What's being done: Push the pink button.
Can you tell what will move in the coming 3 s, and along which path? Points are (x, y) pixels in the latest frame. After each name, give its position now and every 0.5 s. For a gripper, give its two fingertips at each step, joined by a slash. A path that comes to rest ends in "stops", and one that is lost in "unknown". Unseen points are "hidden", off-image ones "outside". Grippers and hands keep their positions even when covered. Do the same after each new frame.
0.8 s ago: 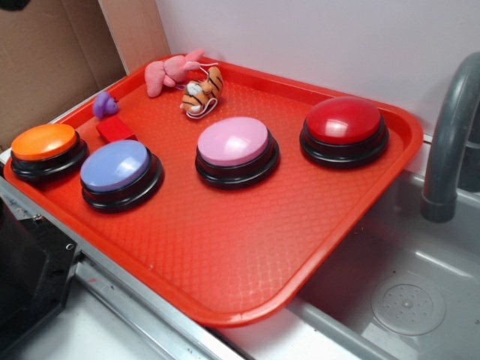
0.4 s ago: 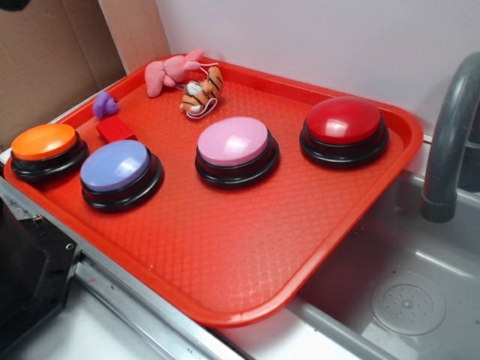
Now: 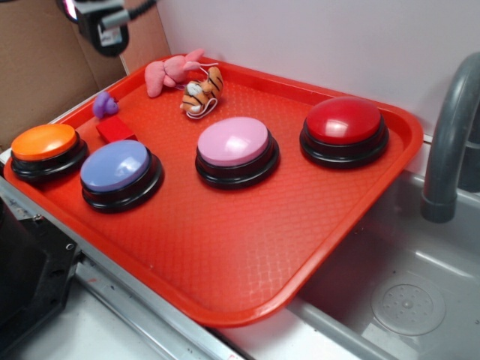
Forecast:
robot's right gripper: (97, 27)/(125, 51) (208, 56)/(225, 88) (227, 114)/(245, 148) (220, 127)/(235, 162) (223, 126)/(236, 160) (207, 102)/(216, 133) (197, 93)/(207, 122)

